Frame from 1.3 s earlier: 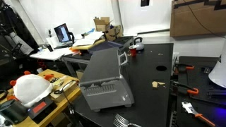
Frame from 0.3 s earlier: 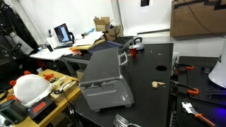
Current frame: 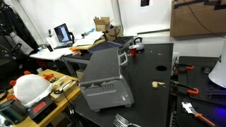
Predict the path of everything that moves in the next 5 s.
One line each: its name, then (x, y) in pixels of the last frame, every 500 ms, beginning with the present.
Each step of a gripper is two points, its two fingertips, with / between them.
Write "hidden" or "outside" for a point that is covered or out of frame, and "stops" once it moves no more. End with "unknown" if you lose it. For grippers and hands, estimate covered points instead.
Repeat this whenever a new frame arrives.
gripper: (146, 6)/(143, 6) (146, 9)/(142, 11) (148, 20)/(145, 22) (151, 27)/(151, 29) (152, 32)/(155, 34) (148, 35)/(152, 38) (144, 39)/(147, 42) (142, 41)/(145, 45) (141, 41)/(144, 44) (140, 43)/(143, 46) (137, 44)/(139, 47)

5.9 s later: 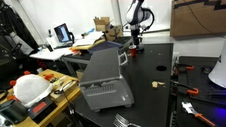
red plastic cup: (133, 50) (133, 50) (133, 50) (133, 50) (133, 50) (133, 50) (133, 51) (132, 51) (133, 52) (135, 52) (137, 54)
gripper: (136, 45)/(138, 49) (135, 46)/(136, 49) (133, 47)/(135, 50) (133, 47)/(134, 50) (132, 48)/(133, 51) (132, 48)/(132, 52) (133, 48)/(134, 51) (134, 50)/(134, 51) (134, 50)/(134, 50) (136, 51)/(136, 51) (138, 53)/(139, 53)

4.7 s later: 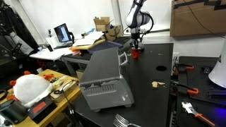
red plastic cup: (135, 53) (138, 55) stops
gripper: (137, 51)/(137, 52) (139, 53)/(139, 54) (139, 55)/(139, 55) (140, 56)/(140, 56) (138, 54)/(141, 57) (133, 45)/(136, 49) (135, 37)/(138, 40) (142, 35)/(145, 34) (145, 35)/(147, 35) (145, 35)/(147, 35) (147, 40)/(150, 40)

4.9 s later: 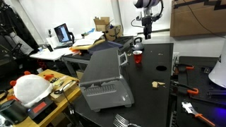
gripper: (146, 40)/(149, 39) (149, 44)/(153, 44) (148, 48)/(151, 48) (147, 51)/(150, 49) (144, 53)/(147, 51) (140, 52)/(141, 53) (140, 51)/(141, 52) (142, 50)/(143, 50) (142, 49)/(142, 49) (141, 49)/(141, 50) (140, 50)/(139, 51)

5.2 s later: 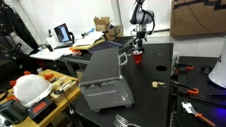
red plastic cup: (138, 57) (138, 56) (138, 56) (138, 53) (139, 52) (140, 51) (139, 50) (136, 51) (131, 50) (134, 48) (138, 48)
gripper: (140, 50)/(140, 52) (140, 53)/(140, 53) (139, 52)/(139, 52) (138, 50)/(138, 50) (139, 49)/(139, 49) (139, 47)/(139, 47) (138, 46)/(138, 46) (134, 48)/(134, 49) (129, 46)/(129, 46) (131, 45)/(131, 45) (135, 45)/(135, 46)

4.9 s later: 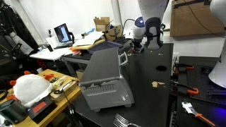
red plastic cup: (137, 48) (143, 47) (144, 46) (142, 43) (141, 39) (143, 40) (145, 32) (146, 34) (148, 35) (148, 36) (149, 37)
wrapped candy: hidden hidden hidden hidden hidden (139, 59) (132, 66) stops
wrapped candy: hidden hidden hidden hidden hidden (147, 58) (149, 65) stops
wrapped candy: hidden hidden hidden hidden hidden (142, 53) (138, 59) stops
wrapped candy: hidden hidden hidden hidden hidden (145, 49) (149, 57) stops
gripper: (134, 45)/(135, 45) (141, 46)/(141, 46) (142, 45)/(142, 46) (140, 41)/(140, 41) (138, 35)/(138, 36) (138, 32)/(138, 33) (136, 23)/(137, 23) (140, 26)/(140, 26) (143, 29)/(144, 29) (145, 32)/(146, 33) (147, 35)/(148, 36)

